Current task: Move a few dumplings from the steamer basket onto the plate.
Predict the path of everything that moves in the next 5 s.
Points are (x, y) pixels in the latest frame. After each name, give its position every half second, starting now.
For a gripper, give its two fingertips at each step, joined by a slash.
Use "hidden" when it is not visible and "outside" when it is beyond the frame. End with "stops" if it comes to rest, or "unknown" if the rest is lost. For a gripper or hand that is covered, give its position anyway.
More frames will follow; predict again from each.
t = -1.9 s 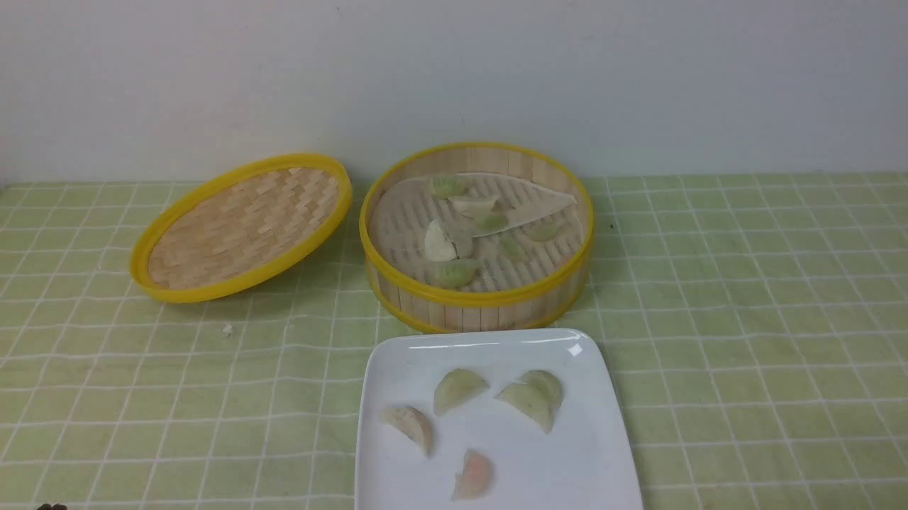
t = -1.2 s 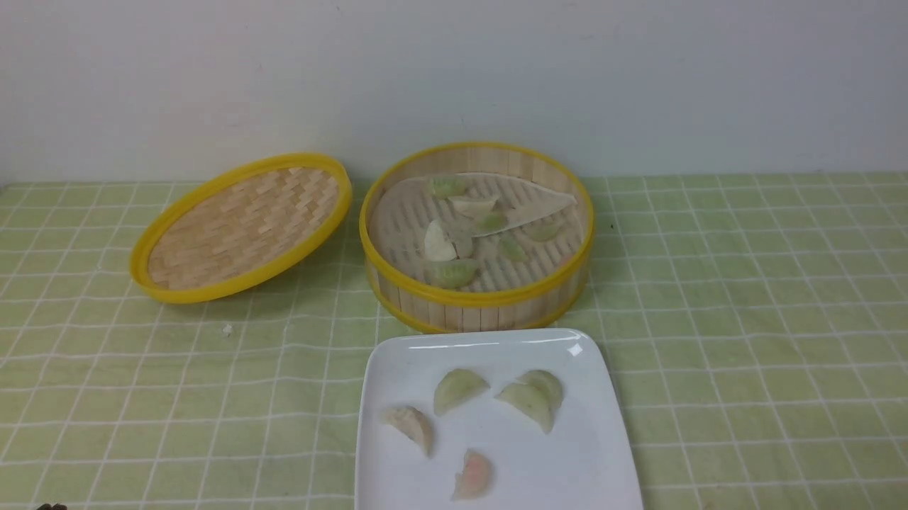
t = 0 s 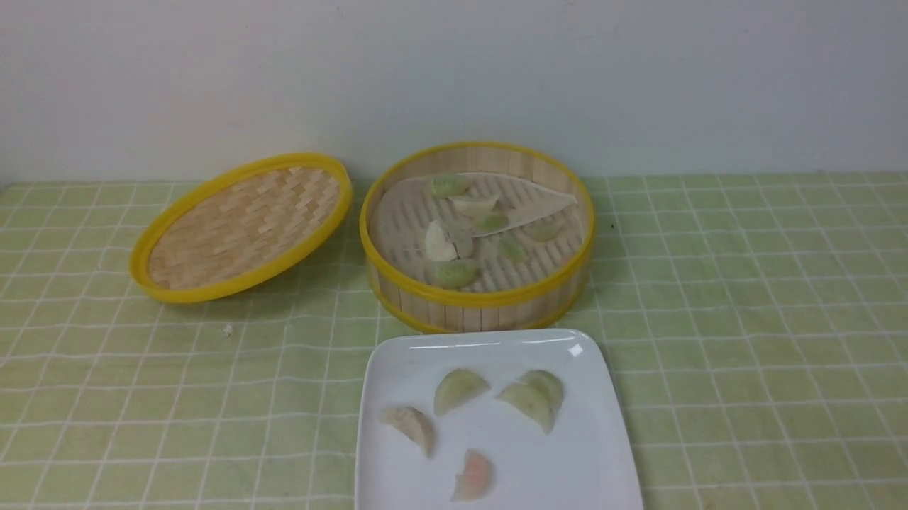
green dumpling: (455, 273) (455, 273) (455, 273) hidden hidden (430, 183) (420, 311) (445, 415) (449, 482) (448, 491) (448, 490)
robot's left gripper: outside (206, 235)/(206, 235) (403, 233)/(403, 233) (430, 241)/(459, 263) (444, 270)/(456, 279) (445, 204)/(460, 213) (429, 263)/(447, 273) (447, 412)/(465, 426) (422, 362)/(443, 376) (326, 193)/(326, 193) (250, 164)/(250, 164)
robot's right gripper: outside outside outside (880, 380)/(880, 380) (875, 379)/(875, 379) (875, 379)/(875, 379) (876, 385)/(876, 385) (875, 381)/(875, 381) (758, 223)/(758, 223) (567, 197)/(582, 192) (505, 249)/(532, 238)

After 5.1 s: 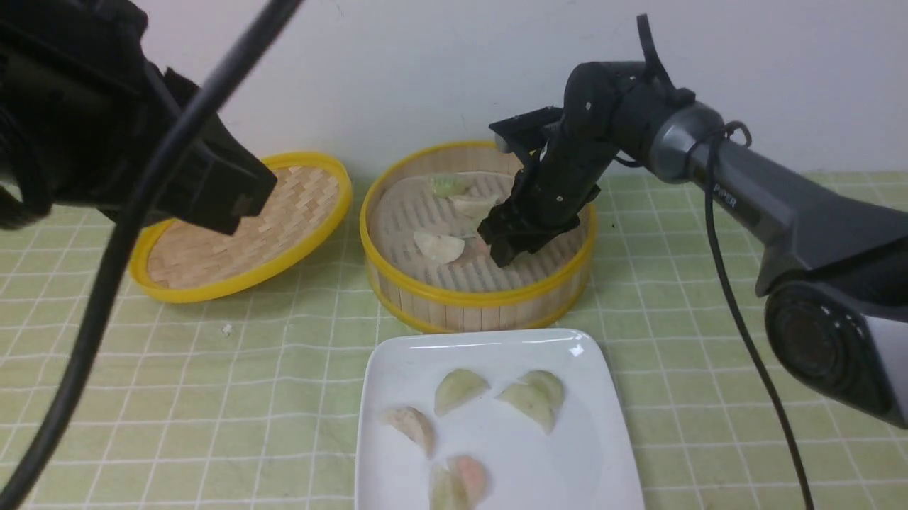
green dumpling: hidden hidden (542, 291) (487, 433) (487, 445) stops
green dumpling: hidden (558, 228) hidden hidden (558, 228) (563, 231) (562, 245) (549, 249) (538, 246) hidden hidden
robot's left gripper: (255, 192)/(255, 192) (238, 205)/(238, 205) (190, 191)/(190, 191) stops
robot's right gripper: (499, 258)/(525, 246) (512, 215)/(524, 210) (536, 347)/(550, 341) (489, 422)/(526, 401) (509, 199)/(553, 183) (523, 237)/(562, 219) (556, 211)/(557, 210) (557, 150)/(557, 150) (528, 253)/(561, 233) (540, 217)/(556, 209) (545, 311)/(564, 302)

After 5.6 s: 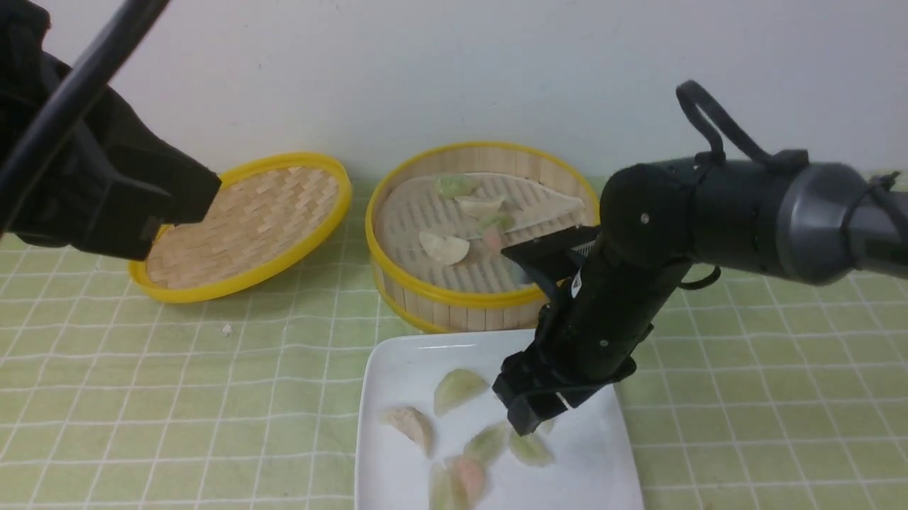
robot's left gripper: (198, 195)/(198, 195) (199, 195)/(199, 195) (205, 198)/(205, 198) (187, 204)/(187, 204) (56, 227)/(56, 227) (48, 249)/(48, 249) (35, 468)/(35, 468) outside stops
robot's right gripper: (520, 422)/(564, 400) (708, 182)/(710, 182) outside outside outside outside outside outside outside outside outside

